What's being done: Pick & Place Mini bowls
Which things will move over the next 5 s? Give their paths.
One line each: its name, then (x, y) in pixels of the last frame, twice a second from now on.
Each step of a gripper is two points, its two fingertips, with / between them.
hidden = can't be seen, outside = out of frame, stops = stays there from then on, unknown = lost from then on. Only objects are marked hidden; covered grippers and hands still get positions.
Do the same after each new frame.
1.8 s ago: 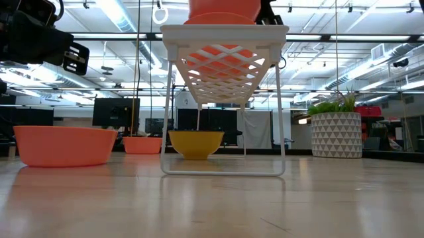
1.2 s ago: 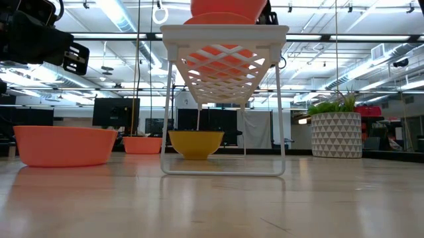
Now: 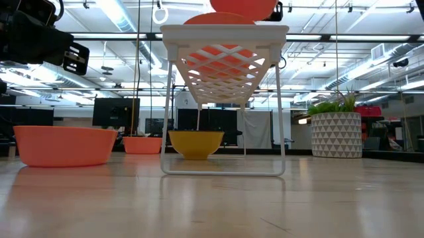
orange mini bowl: (244, 1) (244, 4) (231, 7) (225, 14) (223, 19) (223, 23) (223, 33) (223, 41) stops
robot's right gripper: (252, 13)/(252, 13) (249, 16)/(249, 16) (238, 24)/(238, 24) (236, 38)/(236, 38) (233, 36)/(233, 36) (231, 37)/(231, 37) (232, 42)/(232, 42) (229, 38)/(232, 46) (231, 24)/(235, 37) (232, 26)/(235, 35) (243, 33)/(243, 33)

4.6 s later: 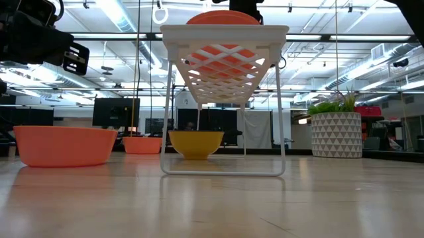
robot's left gripper: (74, 37)/(72, 36) (74, 36)/(72, 36) (74, 36)/(72, 36) (74, 37)/(72, 36) (74, 36)/(72, 36) (74, 36)/(72, 36) (74, 36)/(72, 36) (74, 36)/(72, 36) (74, 36)/(72, 36) (74, 36)/(72, 36) outside
robot's right gripper: (232, 28)/(235, 36) (251, 31)/(251, 32) (291, 12)/(291, 12) outside outside outside outside outside stops

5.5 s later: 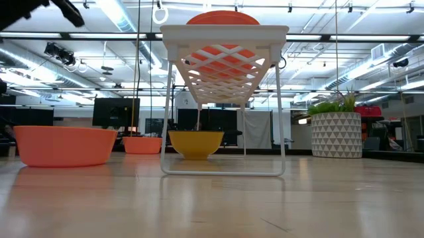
robot's left gripper: outside outside outside outside outside outside (159, 18)/(159, 17) (158, 54)/(160, 51) (145, 66)/(148, 63) (144, 87)/(145, 85) (142, 105)/(142, 103)

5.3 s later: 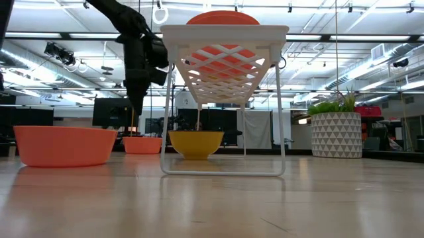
orange mini bowl: (142, 145) (142, 145) (142, 145) (142, 145) (142, 145) (136, 141) (144, 112) (151, 83) (159, 54) (171, 34) (183, 13)
robot's left gripper: (141, 114)/(141, 111) (143, 128)/(144, 126) (143, 140)/(144, 139) (145, 140)/(145, 139) (144, 140)/(144, 140) (139, 132)/(139, 132) (136, 112)/(136, 112) (143, 77)/(143, 77) (156, 44)/(156, 44) (168, 25)/(168, 25) outside

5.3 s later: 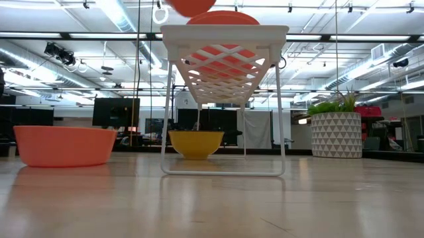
orange mini bowl: (190, 1) hidden (212, 0) (216, 6) (222, 15) (223, 18) (224, 21) (224, 24) (223, 29) (222, 34) (222, 36)
robot's left gripper: outside outside outside outside (190, 7)/(190, 7) (193, 11)/(193, 11) (196, 11)/(193, 11) (197, 13)/(194, 14) (195, 10)/(193, 11) (201, 12)/(188, 11) (196, 5)/(182, 4)

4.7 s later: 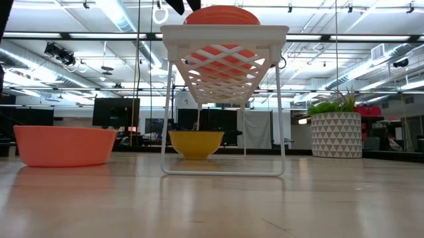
robot's left gripper: (201, 10)/(186, 10) outside outside (139, 7)/(122, 5) (141, 42)/(126, 45) (152, 61)/(139, 67) (154, 75)/(142, 82) (157, 63)/(147, 71) (159, 60)/(150, 68) (161, 63)/(152, 70) (166, 79)/(157, 86)

